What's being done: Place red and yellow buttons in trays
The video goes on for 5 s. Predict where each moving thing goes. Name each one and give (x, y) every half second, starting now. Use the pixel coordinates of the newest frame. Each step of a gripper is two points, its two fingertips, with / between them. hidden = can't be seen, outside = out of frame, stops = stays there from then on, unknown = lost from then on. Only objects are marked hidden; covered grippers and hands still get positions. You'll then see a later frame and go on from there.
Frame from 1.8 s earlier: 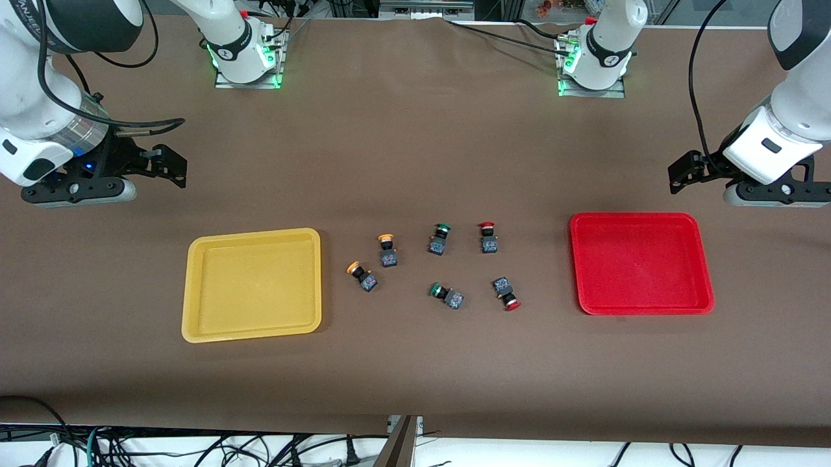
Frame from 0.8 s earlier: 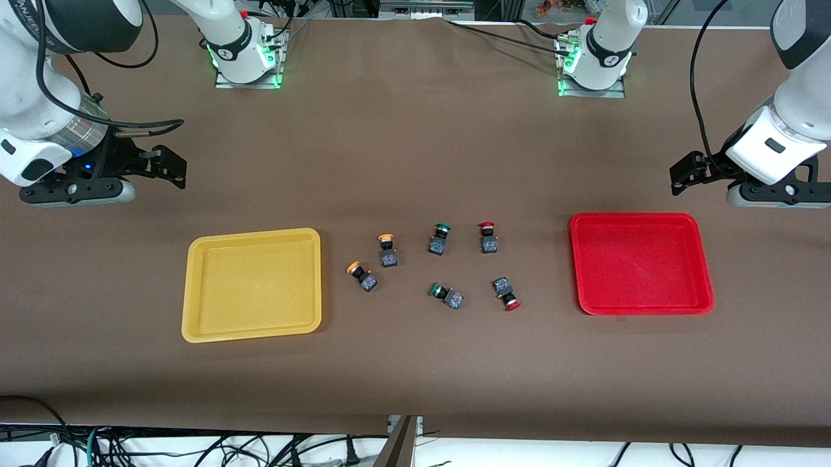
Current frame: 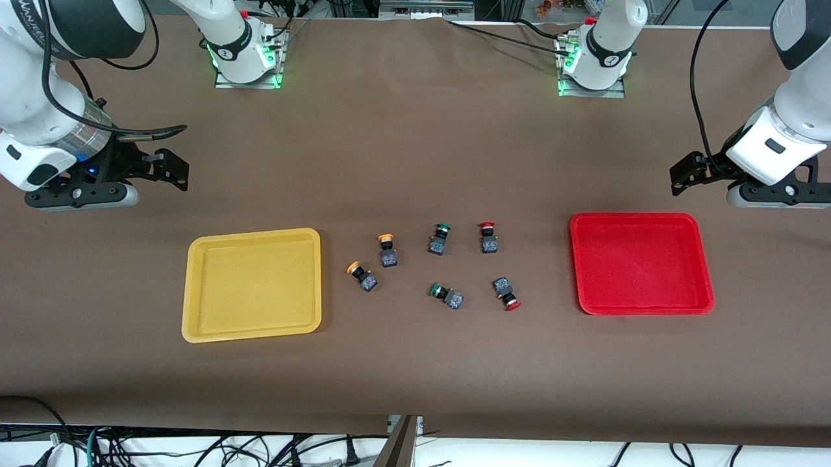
robot's left gripper: (674, 191)/(725, 191) (674, 191)/(725, 191) (674, 191)/(725, 191) (674, 191)/(725, 191) (674, 192)/(725, 192) (674, 192)/(725, 192) (674, 192)/(725, 193) (674, 192)/(725, 193) (650, 192)/(701, 196) (571, 237)/(612, 242) (489, 248)/(525, 247)
robot's right gripper: (132, 191)/(183, 188) (136, 193)/(186, 189) (137, 194)/(187, 190) (147, 195)/(197, 190) (250, 219)/(291, 207) (325, 262)/(359, 248) (343, 277)/(374, 260) (349, 285)/(378, 269) (358, 283)/(372, 275) (331, 290)/(345, 281) (262, 309)/(276, 299)

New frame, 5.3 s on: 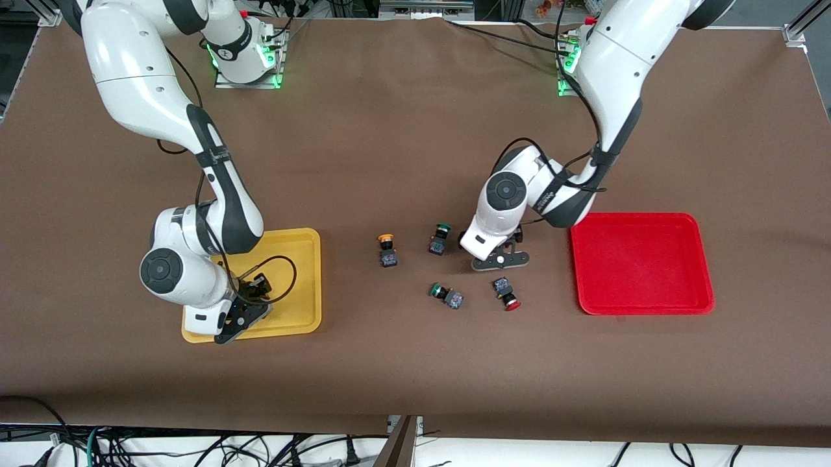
robot's left gripper: (469, 248)/(502, 244) (466, 240)/(491, 236) (501, 235)/(517, 234) (588, 243)/(605, 248) (600, 242)/(619, 249) (569, 253)/(605, 264) (521, 292)/(555, 297) (497, 302)/(529, 299) (496, 308)/(528, 305) (507, 312)/(521, 311) (513, 313)/(515, 312)
robot's right gripper: (248, 310)/(265, 297) (253, 305)/(282, 287) (316, 278)/(347, 268) (375, 257)/(406, 255) (377, 256)/(408, 255) (379, 257)/(397, 256) (375, 260)/(390, 260) (312, 280)/(327, 276) (279, 283)/(299, 277) (269, 285)/(304, 276) (246, 260)/(287, 253)

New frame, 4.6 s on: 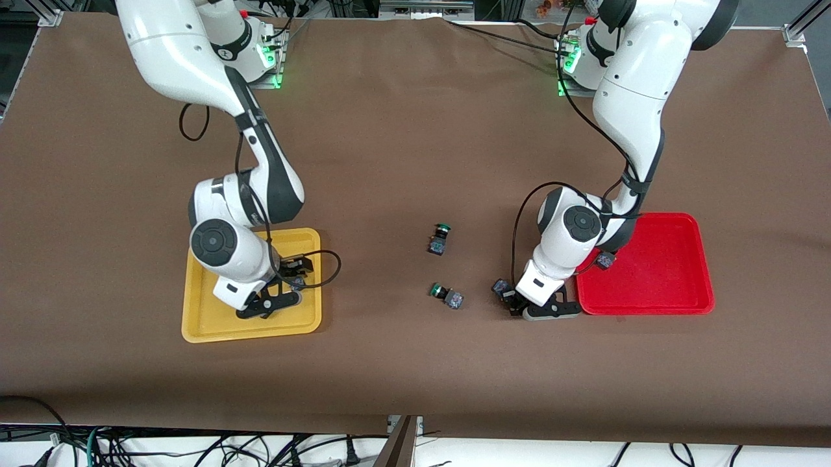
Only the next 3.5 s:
red push button: (508, 293) (517, 293) (526, 292) (571, 282) (617, 272) (649, 265) stops
robot's left gripper: (510, 312)/(518, 311) (513, 313)/(516, 313) (543, 303)/(546, 303) (630, 277)/(634, 279) (643, 262)/(663, 273) (642, 228)/(687, 242) (701, 182)/(755, 193) (677, 177)/(729, 178)
robot's right gripper: (267, 284)/(303, 274) (239, 253)/(280, 246) (200, 211)/(244, 205) (149, 200)/(195, 196) (135, 174)/(182, 170) (121, 163)/(171, 159) stops

